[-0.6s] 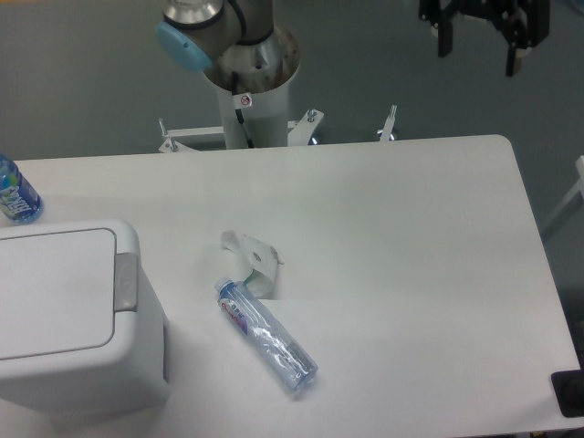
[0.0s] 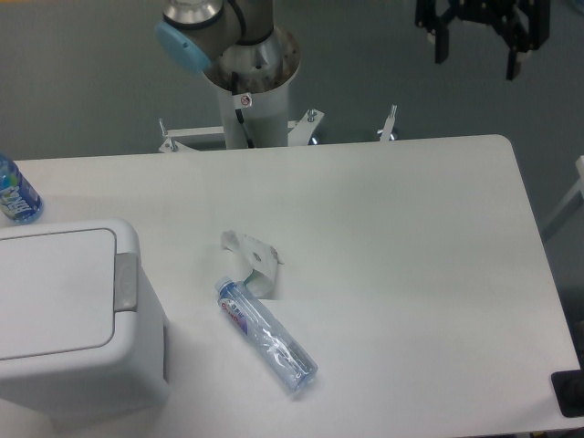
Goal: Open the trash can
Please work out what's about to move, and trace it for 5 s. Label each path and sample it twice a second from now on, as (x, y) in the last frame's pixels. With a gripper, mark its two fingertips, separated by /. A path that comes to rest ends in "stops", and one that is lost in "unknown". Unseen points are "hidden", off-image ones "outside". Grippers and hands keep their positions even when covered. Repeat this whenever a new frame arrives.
gripper: (512, 74)/(445, 59) (490, 111)/(415, 106) (430, 172)/(353, 171) (358, 218)/(280, 222) (289, 258)/(212, 263) (234, 280)/(157, 286) (214, 284)/(138, 288) (205, 286)/(131, 290) (204, 288)/(131, 292) (205, 289)/(131, 293) (206, 293)/(133, 297)

